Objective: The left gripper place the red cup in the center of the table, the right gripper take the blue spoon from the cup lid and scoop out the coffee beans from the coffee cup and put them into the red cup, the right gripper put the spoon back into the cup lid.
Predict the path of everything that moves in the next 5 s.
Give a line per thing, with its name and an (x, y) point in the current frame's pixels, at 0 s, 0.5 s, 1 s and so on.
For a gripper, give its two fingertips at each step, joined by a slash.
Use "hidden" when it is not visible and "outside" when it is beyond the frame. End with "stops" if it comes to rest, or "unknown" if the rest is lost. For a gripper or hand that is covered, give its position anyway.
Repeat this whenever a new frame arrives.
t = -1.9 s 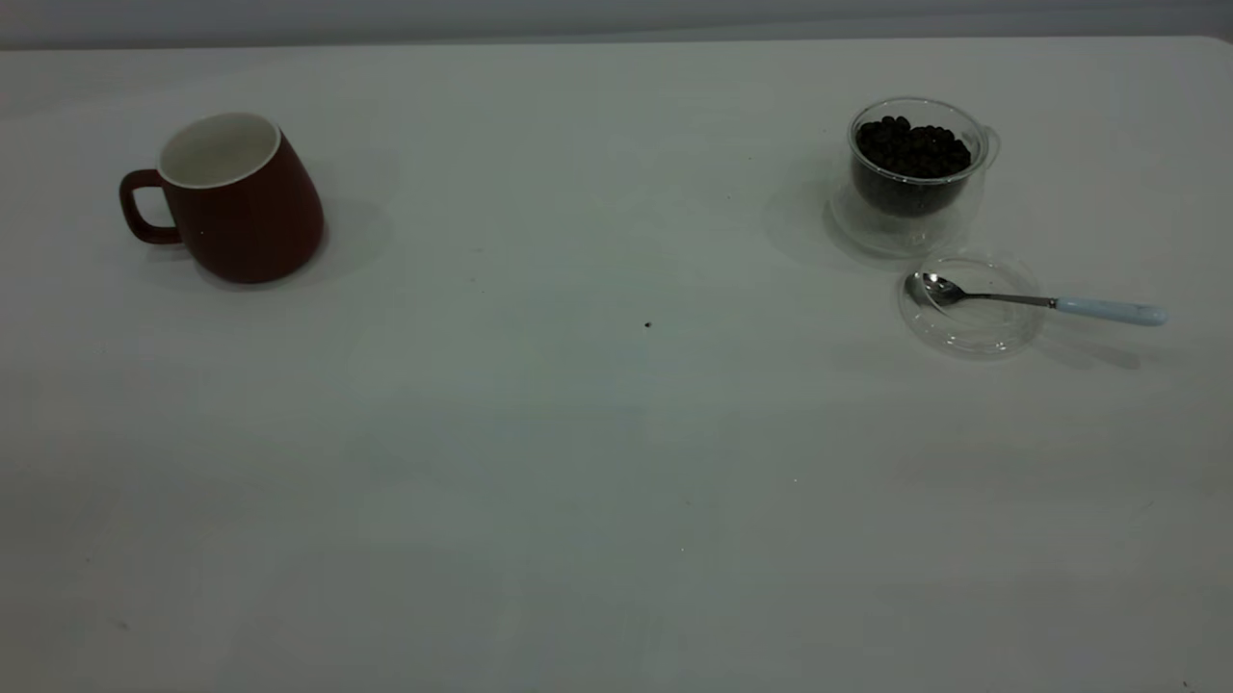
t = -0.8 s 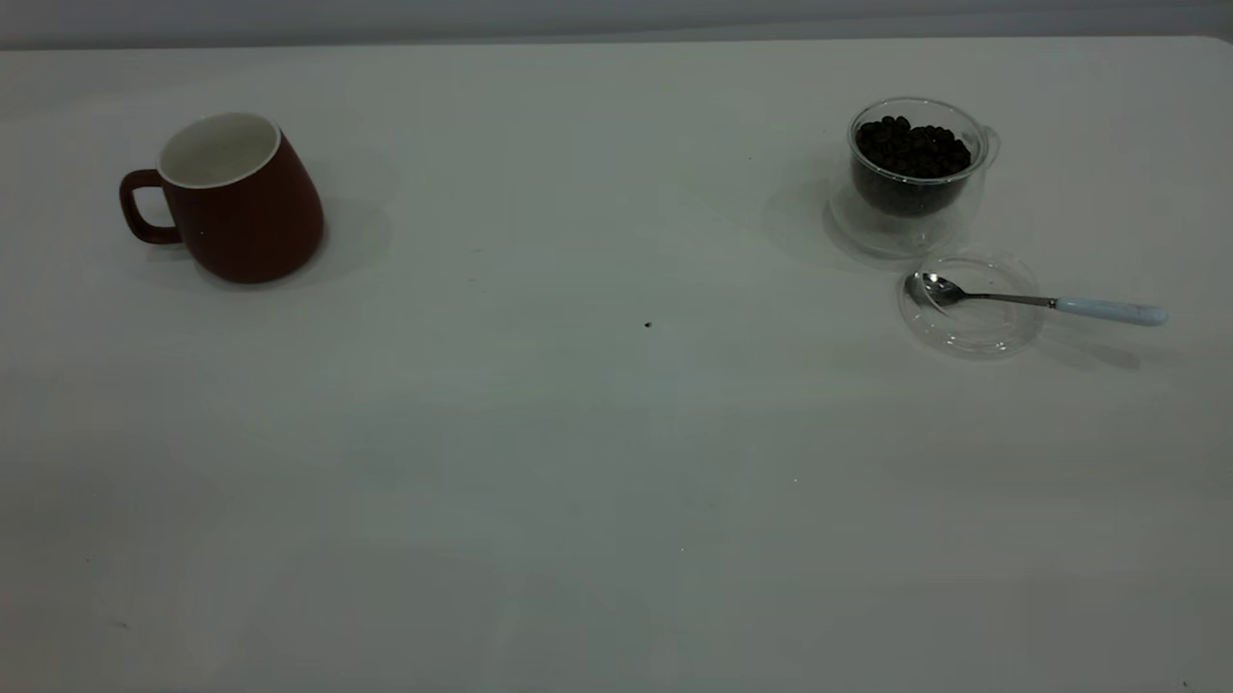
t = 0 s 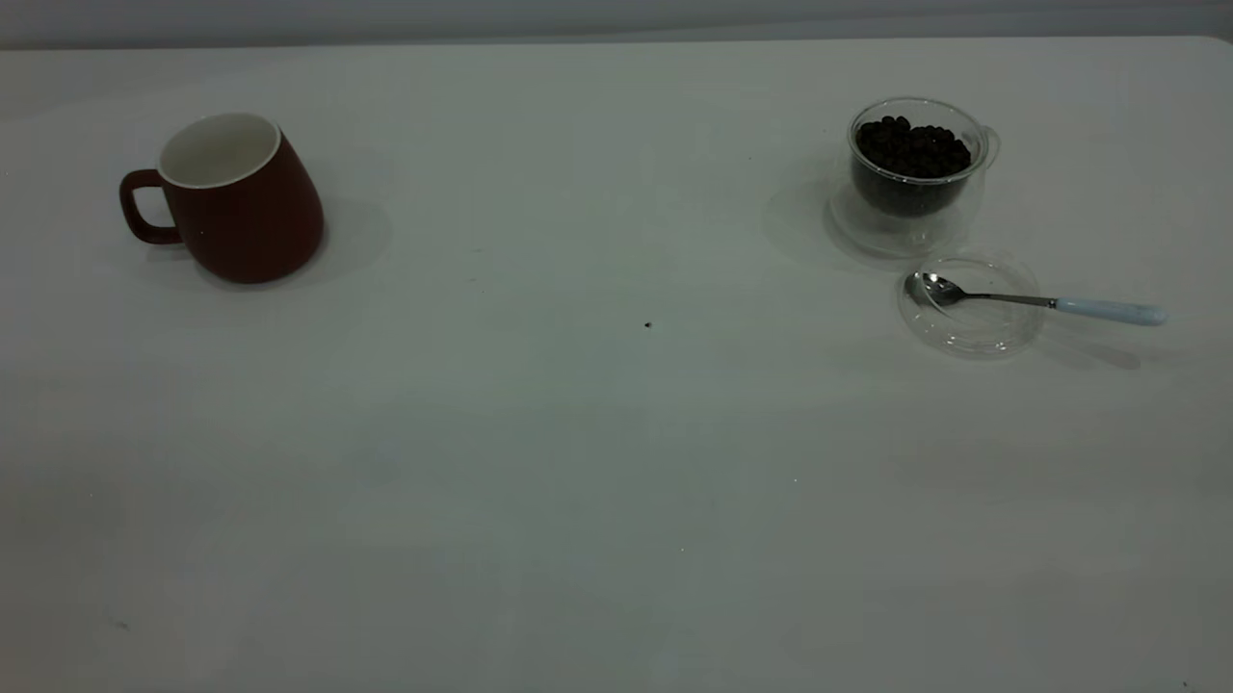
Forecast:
red cup: (229, 198) (229, 198) (229, 198) (229, 198) (229, 198) (229, 198) (229, 198) (230, 197) (231, 195) (252, 188) (304, 187)
robot's left gripper: outside outside outside outside outside/(14, 104) outside/(54, 103) (33, 127)/(63, 184) (113, 169)/(125, 217) (136, 167)/(145, 212) (174, 183)/(179, 229) (234, 176)/(233, 224)

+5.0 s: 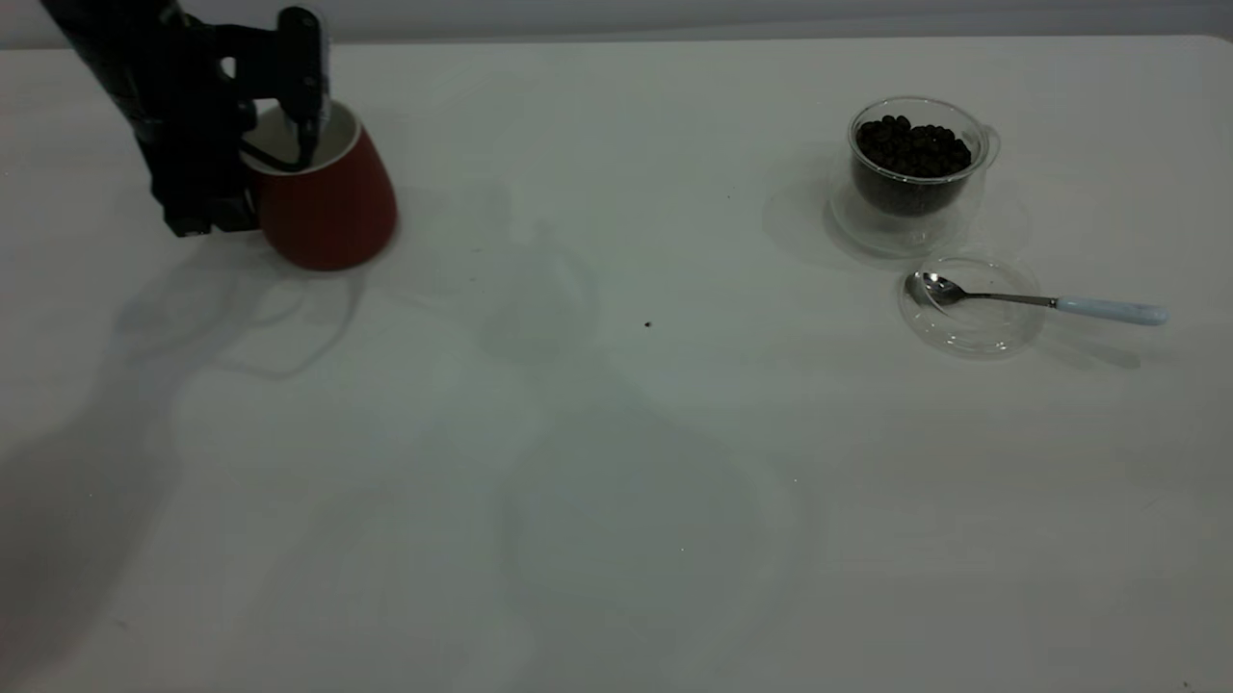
red cup: (308, 187) (400, 190) (457, 192) (500, 192) (522, 188) (542, 183) (570, 181) stops
robot's left gripper: (240, 176)/(239, 224) (325, 179)/(324, 227) (393, 199)/(399, 246) (432, 197)/(442, 243) (451, 191)/(463, 237) (471, 184)/(484, 231) (499, 187)/(513, 234) (503, 197)/(517, 244) (452, 71)/(472, 116) outside outside

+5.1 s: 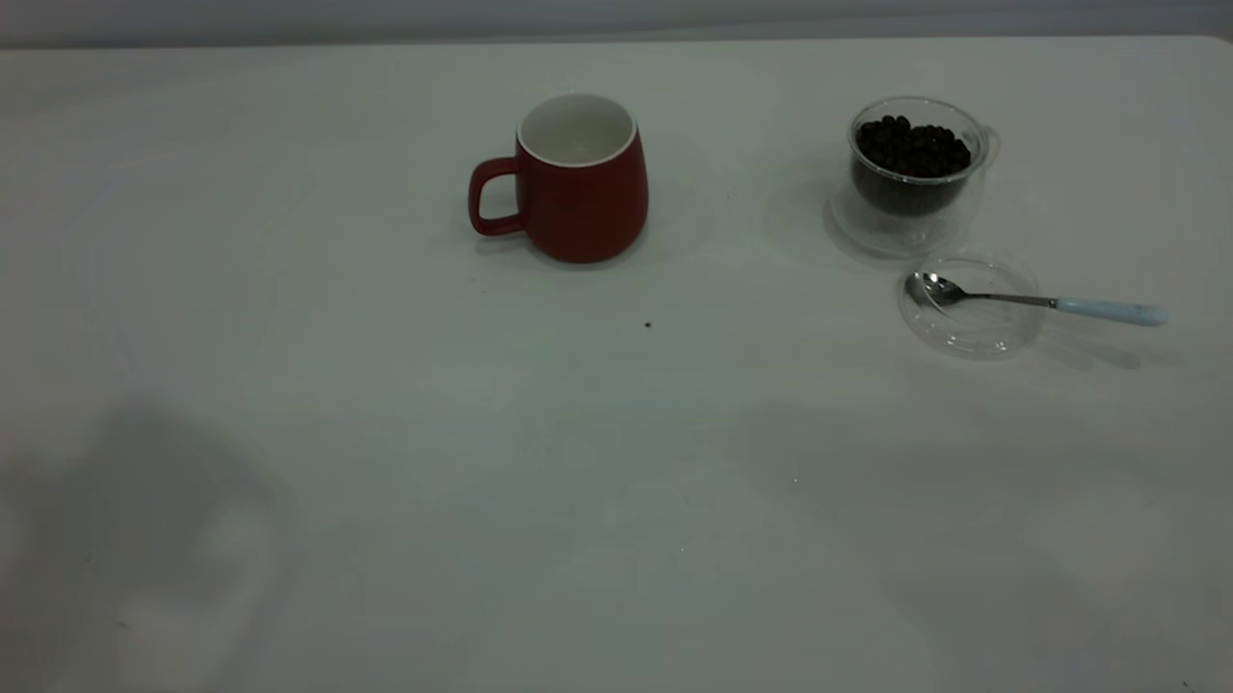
robot's right gripper: outside outside outside outside outside outside outside outside outside outside (1197, 223)/outside

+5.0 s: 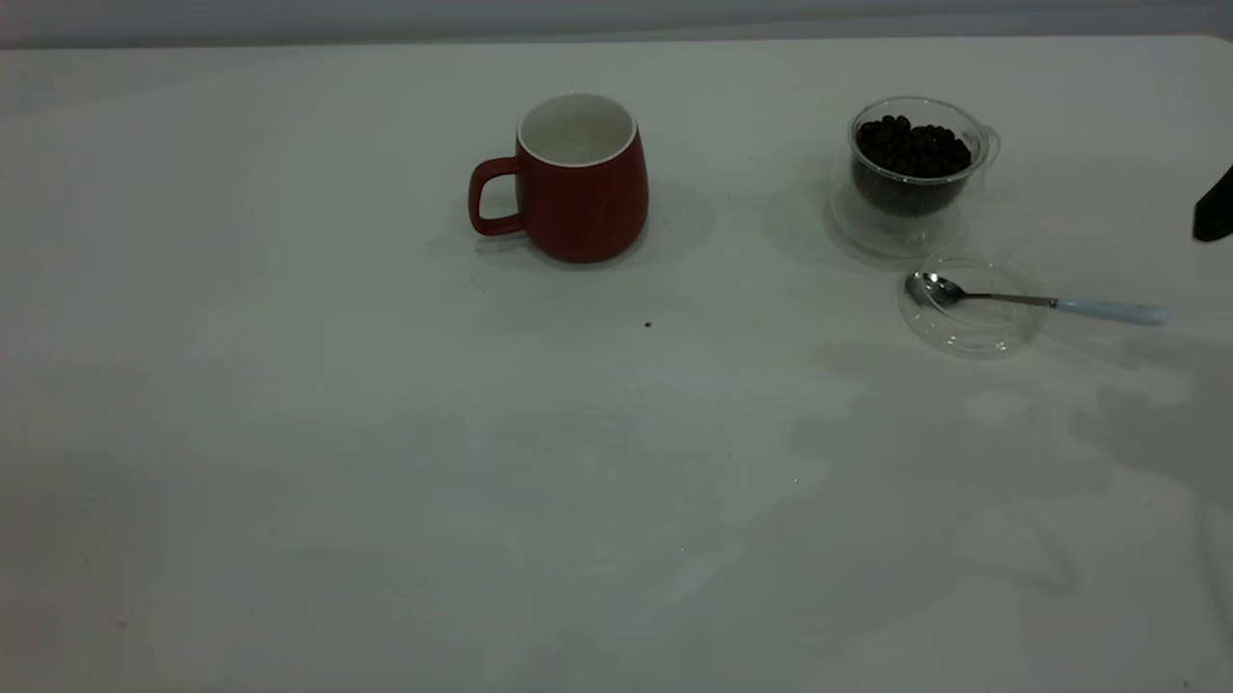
blue-handled spoon: (1035, 300) (1035, 300) (1035, 300) (1035, 300) (1035, 300) (1035, 300) (1034, 300) (1030, 296) (1025, 290) (1025, 275) (1059, 190)
robot's right gripper: (1204, 220)/outside (1226, 234)/outside (1163, 292)/(1211, 360) (1127, 271)/(1162, 338) (1110, 278)/(1141, 343) (1087, 276)/(1119, 339) (1083, 287)/(1113, 349) (1089, 301)/(1106, 336) (1088, 303)/(1097, 323) (1079, 306)/(1084, 319) (1101, 293)/(1107, 305)

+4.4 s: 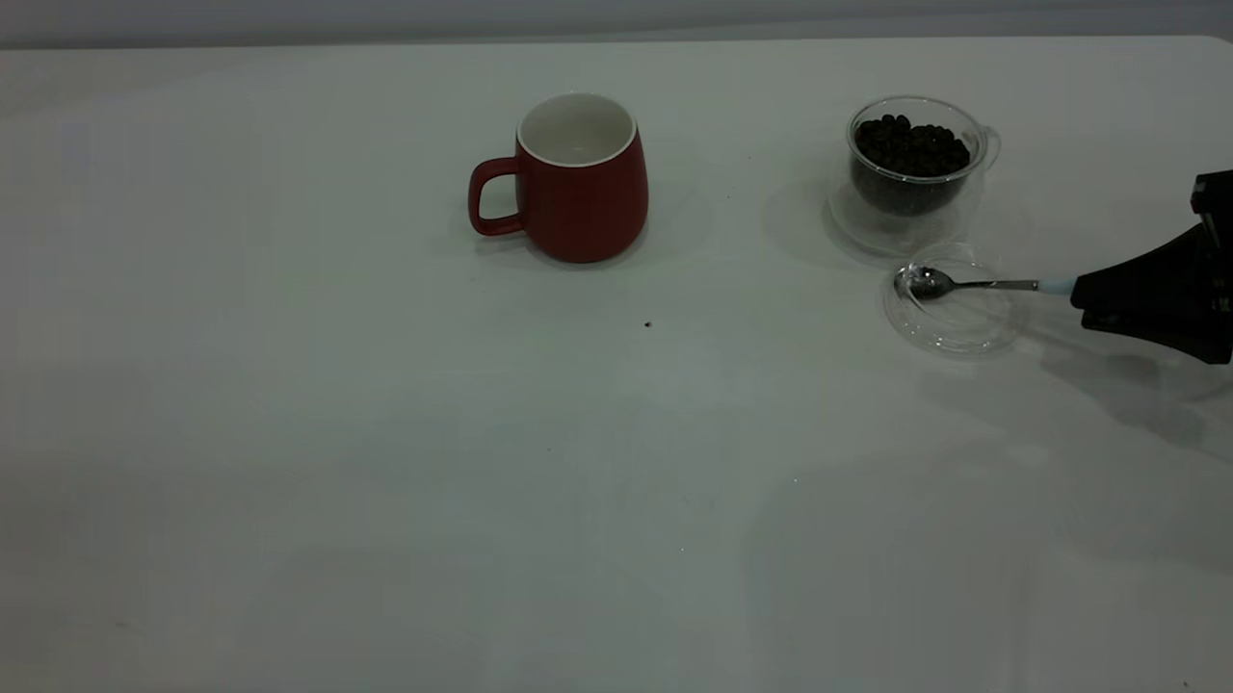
blue-handled spoon: (1021, 285) (1055, 200) (1089, 116) (1104, 48) (1055, 57) (1049, 110) (1035, 125) (1017, 140) stops
robot's right gripper: (1081, 304)/(1086, 318) (1094, 297)/(1100, 309) (1147, 220)/(1154, 232) (1187, 30)/(1194, 43) (1130, 48)/(1140, 58) (1116, 93)/(1126, 103) (1097, 117)/(1107, 127) (1062, 143)/(1072, 153) (1079, 134)/(1087, 146) stops

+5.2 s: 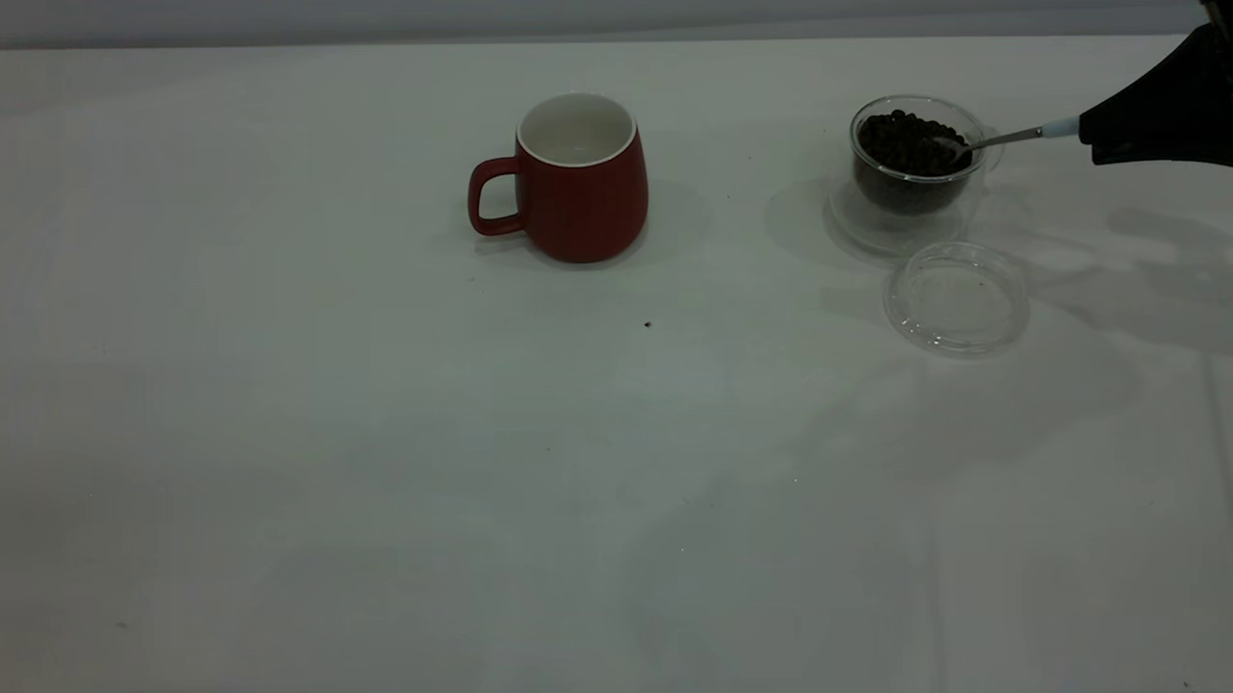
blue-handled spoon: (1025, 135) (1005, 151) (1002, 146) (1017, 130) (1028, 116) (1025, 99) (1014, 68) (958, 62) (843, 57) (740, 71) (701, 80)
robot's right gripper: (1088, 133)/(1094, 145) (1069, 154)/(1074, 167) (1067, 147)/(1072, 160) (1086, 129)/(1090, 143) (1093, 116)/(1097, 130) (1091, 106)/(1094, 121) (1090, 71)/(1092, 87) (1027, 64)/(1028, 81) (910, 61)/(913, 77) (799, 75)/(804, 91) (750, 88)/(756, 103)

